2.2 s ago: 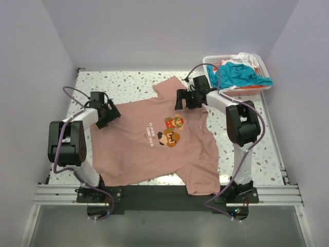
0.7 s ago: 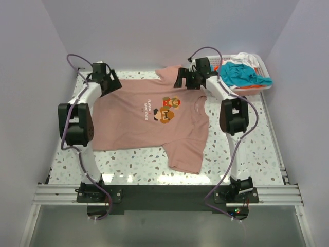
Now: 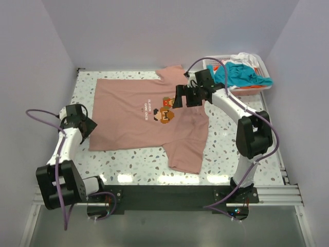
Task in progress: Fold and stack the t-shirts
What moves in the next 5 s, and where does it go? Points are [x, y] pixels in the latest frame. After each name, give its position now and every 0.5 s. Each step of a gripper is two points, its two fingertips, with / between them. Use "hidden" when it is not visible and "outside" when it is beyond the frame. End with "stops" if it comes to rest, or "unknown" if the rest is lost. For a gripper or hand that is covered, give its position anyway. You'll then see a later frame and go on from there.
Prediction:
robot's left gripper: [84, 138]/[93, 128] [88, 147]/[92, 142] [90, 152]/[94, 147] [92, 149]/[92, 149] [88, 144]/[88, 144] [87, 142]/[87, 142] [87, 141]/[87, 141] [86, 141]/[86, 141] [85, 140]/[85, 140] [84, 141]/[84, 141] [87, 133]/[87, 133]
robot's right gripper: [173, 107]/[187, 106] [175, 108]/[189, 107] [175, 108]/[189, 107] [177, 113]/[191, 112] [187, 140]/[201, 137] [191, 166]/[202, 164] [191, 172]/[199, 172] [194, 173]/[194, 173] [195, 175]/[195, 175] [193, 166]/[193, 166] [187, 139]/[187, 139]

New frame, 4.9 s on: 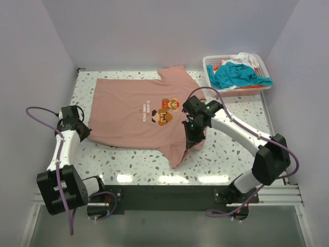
pink printed t-shirt: [151, 114] [150, 108] [150, 104] stops
robot's left gripper: [86, 135]/[86, 135] [88, 124]/[88, 124] [90, 113]/[91, 113] [90, 112]/[90, 111] [91, 110]/[92, 110] [88, 115]/[98, 107] [85, 126]/[96, 119] [86, 129]/[95, 123] [93, 127]/[93, 127] [92, 127]/[92, 127] [91, 134]/[91, 134]
robot's right gripper: [188, 148]/[188, 148] [186, 118]/[186, 118] [188, 98]/[188, 98] [193, 92]/[193, 92] [194, 93]/[194, 93] [188, 98]/[198, 99] [194, 119]/[205, 120] [198, 124]/[206, 125] [202, 127]/[202, 127] [206, 125]/[206, 125] [208, 129]/[208, 129]

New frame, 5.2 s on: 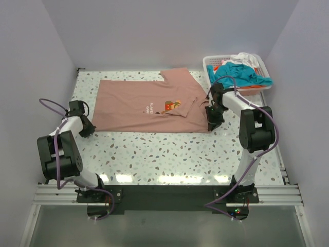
robot's left gripper: [90, 135]/[91, 134] [100, 120]/[110, 115] [108, 122]/[117, 117] [108, 122]/[117, 117] [107, 122]/[117, 117] [107, 122]/[117, 117] [108, 125]/[117, 120] [107, 125]/[117, 120] [106, 124]/[116, 119] [106, 115]/[115, 110] [101, 118]/[109, 112]
robot's right gripper: [209, 130]/[211, 130] [199, 113]/[207, 113] [183, 117]/[190, 116] [182, 115]/[188, 114] [184, 114]/[184, 114] [180, 106]/[181, 106] [176, 99]/[176, 99] [166, 96]/[171, 97] [166, 93]/[173, 95] [184, 110]/[192, 112] [189, 117]/[197, 118]

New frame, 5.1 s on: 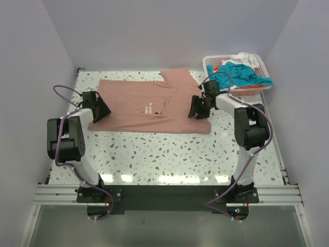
pink printed t-shirt: [152, 104] [153, 113] [154, 119] [154, 121] [154, 121] [155, 129] [155, 134] [156, 138] stops
robot's left gripper: [100, 118]/[109, 113] [99, 126]/[107, 119] [99, 138]/[106, 131] [105, 123]/[114, 116] [108, 126]/[117, 119] [106, 133]/[115, 126] [104, 141]/[113, 133] [98, 123]/[108, 115] [97, 111]/[108, 103] [99, 109]/[109, 102] [99, 108]/[109, 101]
robot's right gripper: [189, 117]/[197, 119] [192, 128]/[200, 130] [194, 135]/[203, 137] [189, 117]/[197, 119] [188, 122]/[196, 123] [191, 129]/[198, 131] [191, 136]/[199, 138] [189, 107]/[198, 108] [184, 94]/[192, 95] [184, 90]/[192, 91] [185, 91]/[192, 91]

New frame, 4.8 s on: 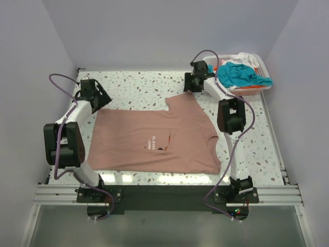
pink printed t-shirt: [156, 138] [156, 138] [156, 138] [156, 138] [156, 138] [156, 135] [158, 125] [158, 126] [157, 129] [157, 133] [156, 134]
robot's left gripper: [99, 108]/[109, 101] [95, 110]/[106, 102] [97, 110]/[104, 105] [98, 109]/[103, 106] [100, 109]/[100, 108] [101, 107]/[101, 107] [104, 98]/[104, 98] [106, 99]/[106, 99] [102, 109]/[102, 109] [97, 118]/[97, 118] [96, 125]/[96, 125]
robot's right gripper: [184, 91]/[192, 91] [188, 92]/[190, 92] [189, 93]/[189, 93] [190, 94]/[190, 94] [190, 94]/[190, 94] [190, 92]/[191, 92] [194, 73]/[194, 73] [195, 85]/[195, 85] [200, 92]/[200, 92] [206, 111]/[206, 111] [210, 123]/[210, 123]

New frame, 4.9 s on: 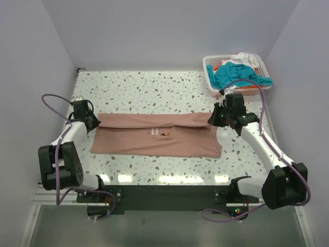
robot's left gripper: [96, 124]/[96, 124] [93, 130]/[96, 128] [92, 131]/[101, 125] [95, 130]/[103, 124] [95, 127]/[103, 121] [95, 128]/[103, 123] [95, 131]/[103, 125] [94, 131]/[103, 125] [94, 132]/[103, 126] [99, 123]/[108, 118] [103, 119]/[112, 115]
robot's right gripper: [209, 121]/[209, 121] [206, 134]/[207, 134] [193, 130]/[203, 130] [184, 124]/[192, 124] [186, 126]/[189, 126] [188, 127]/[188, 127] [183, 134]/[183, 134] [178, 143]/[178, 143] [174, 150]/[179, 148] [177, 134]/[185, 132] [184, 142]/[192, 141]

